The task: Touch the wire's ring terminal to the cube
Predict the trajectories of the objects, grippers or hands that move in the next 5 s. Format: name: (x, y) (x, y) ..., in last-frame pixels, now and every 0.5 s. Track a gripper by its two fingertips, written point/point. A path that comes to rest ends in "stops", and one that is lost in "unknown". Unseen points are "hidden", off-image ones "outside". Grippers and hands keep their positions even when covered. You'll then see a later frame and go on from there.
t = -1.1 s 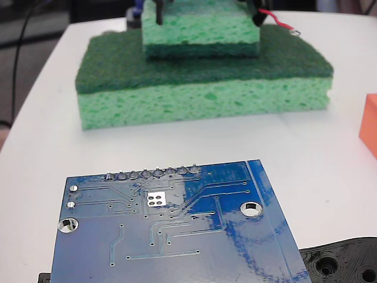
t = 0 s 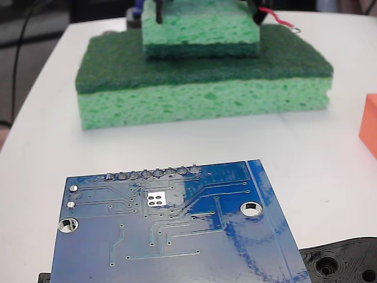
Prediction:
red wire with ring terminal: (279, 21) hidden (375, 17) (375, 37) hidden hidden hidden hidden hidden hidden hidden
black robot gripper: (159, 24)/(258, 24) outside (279, 9)/(365, 25) (286, 27)/(365, 42) (299, 38)/(373, 46) (298, 60)/(369, 64) (296, 54)/(369, 60) (295, 48)/(369, 56) outside outside outside

